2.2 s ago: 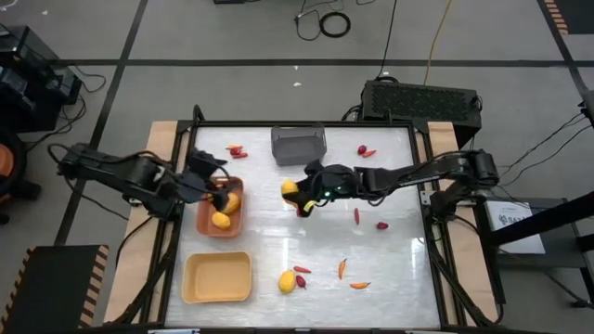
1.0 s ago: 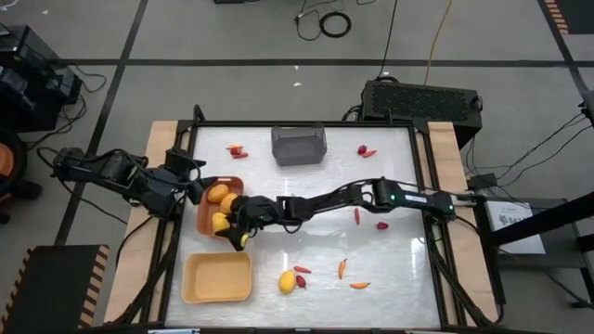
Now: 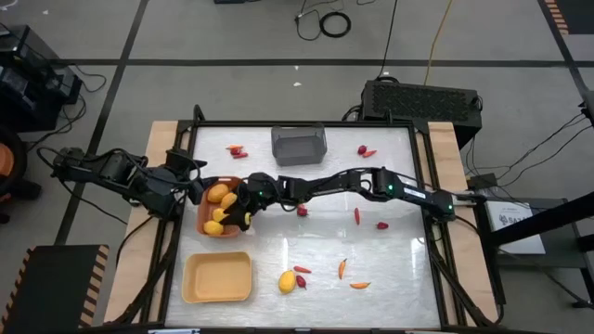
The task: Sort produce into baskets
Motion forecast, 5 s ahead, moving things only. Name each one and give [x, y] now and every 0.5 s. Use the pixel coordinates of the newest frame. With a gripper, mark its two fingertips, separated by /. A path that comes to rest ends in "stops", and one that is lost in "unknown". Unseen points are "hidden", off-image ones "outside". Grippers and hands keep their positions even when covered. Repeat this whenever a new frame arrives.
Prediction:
robot's left gripper: [208, 164]/[220, 178] [214, 167]/[224, 181] [246, 197]/[253, 214] [281, 245]/[290, 262] [289, 271]/[303, 287] [283, 270]/[297, 286] [282, 271]/[295, 288] [281, 272]/[292, 290] [283, 272]/[291, 285] [257, 224]/[266, 237] [215, 201]/[226, 210]
robot's right gripper: [219, 222]/[223, 213] [237, 218]/[240, 207] [293, 213]/[298, 197] [333, 245]/[334, 225] [351, 271]/[348, 250] [348, 279]/[346, 257] [340, 270]/[339, 249] [335, 265]/[335, 244] [335, 264]/[335, 243] [331, 263]/[330, 242] [328, 259]/[328, 239]

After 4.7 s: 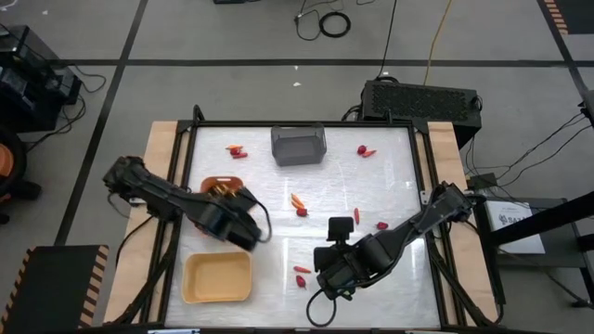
orange chili pepper: [297, 199] [297, 199] [297, 199] [297, 199] [297, 199] hidden hidden [297, 199] [297, 199] [300, 192] [303, 187]
orange chili pepper: [296, 205] [296, 205] [296, 205] [296, 205] [296, 205] hidden hidden [296, 205] hidden hidden [289, 270]
robot's left gripper: [236, 202]/[246, 214] [210, 205]/[222, 213] [209, 201]/[224, 215] [259, 209]/[263, 230] [290, 197]/[292, 217] [303, 189]/[301, 205] [299, 192]/[299, 206] [296, 195]/[296, 203] [294, 198]/[294, 201] [297, 195]/[297, 196] [301, 180]/[301, 180]
robot's right gripper: [329, 260]/[329, 240] [325, 254]/[326, 233] [312, 233]/[316, 213] [324, 227]/[331, 208] [345, 232]/[354, 213] [380, 213]/[390, 198] [373, 219]/[381, 206] [366, 222]/[375, 210] stops

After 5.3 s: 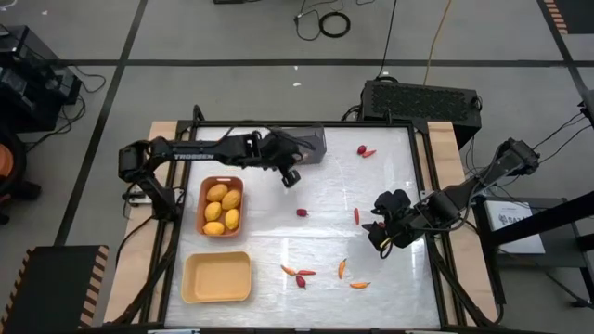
robot's left gripper: [296, 160]/[296, 160] [287, 139]/[287, 139] [282, 140]/[288, 146] [271, 145]/[277, 153] [235, 140]/[242, 145] [228, 140]/[235, 146] [242, 151]/[247, 159] [240, 154]/[244, 163] [240, 155]/[243, 163] [241, 159]/[242, 164] [245, 157]/[245, 157]
robot's right gripper: [363, 225]/[371, 212] [362, 225]/[371, 212] [361, 226]/[370, 212] [360, 224]/[368, 211] [357, 220]/[366, 208] [356, 219]/[366, 207] [355, 213]/[365, 202] stops

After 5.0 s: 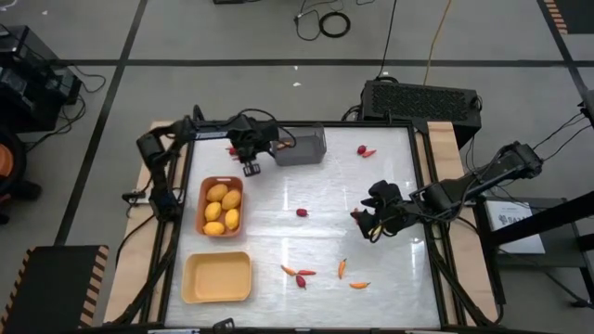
robot's left gripper: [245, 157]/[245, 157] [270, 143]/[271, 144] [294, 136]/[294, 137] [292, 138]/[295, 141] [295, 138]/[299, 143] [311, 179]/[313, 187] [291, 206]/[291, 216] [280, 210]/[280, 220] [289, 204]/[290, 214] [267, 195]/[269, 204] [268, 197]/[269, 204]
robot's right gripper: [351, 213]/[361, 203] [343, 223]/[353, 212] [344, 215]/[355, 204] [351, 209]/[362, 198] [354, 217]/[365, 206] [354, 257]/[358, 244] [361, 295]/[361, 278] [359, 293]/[359, 279] [356, 289]/[357, 279] [354, 282]/[354, 282] [321, 226]/[321, 226]

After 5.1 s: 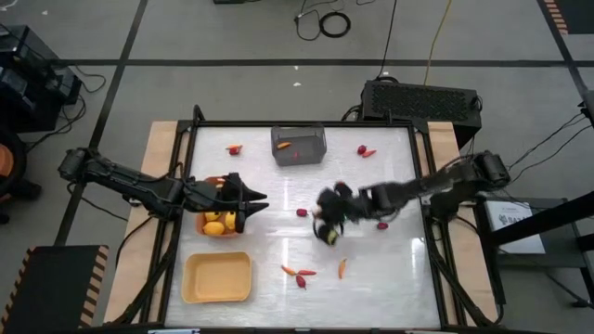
robot's left gripper: [268, 198]/[269, 205] [268, 199]/[270, 205] [265, 186]/[268, 191] [261, 168]/[265, 171] [259, 163]/[263, 166] [263, 168]/[268, 171] stops
robot's right gripper: [315, 216]/[316, 215] [310, 158]/[310, 158] [311, 141]/[312, 140] [311, 137]/[314, 133] [327, 137]/[332, 130] [367, 146]/[375, 137] [378, 154]/[378, 141] [376, 157]/[375, 144] [375, 159]/[374, 150] [374, 153]/[374, 152] [384, 155]/[384, 155]

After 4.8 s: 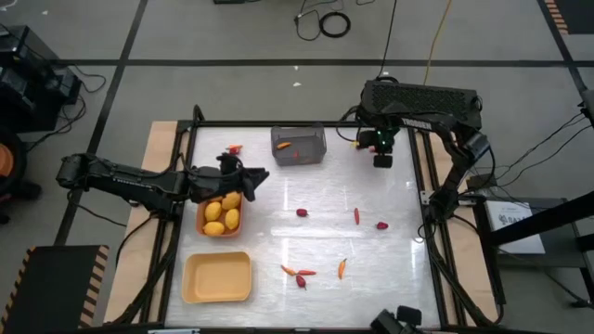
red chili pepper: [371, 149] [350, 148] hidden hidden [299, 142] stops
robot's left gripper: [266, 170]/[270, 173] [264, 178]/[268, 183] [264, 188]/[267, 194] [264, 197]/[266, 203] [263, 205]/[264, 212] [264, 213]/[264, 220] [281, 237]/[280, 246] [314, 261]/[314, 270] [315, 268]/[315, 277] stops
robot's right gripper: [383, 153]/[383, 153] [364, 157]/[364, 157] [322, 147]/[322, 147] [305, 137]/[306, 136] [304, 139]/[310, 134] [305, 179]/[309, 174] [322, 239]/[323, 231] [345, 273]/[345, 265] [353, 282]/[353, 275] [349, 275]/[349, 270] [349, 276]/[349, 270]

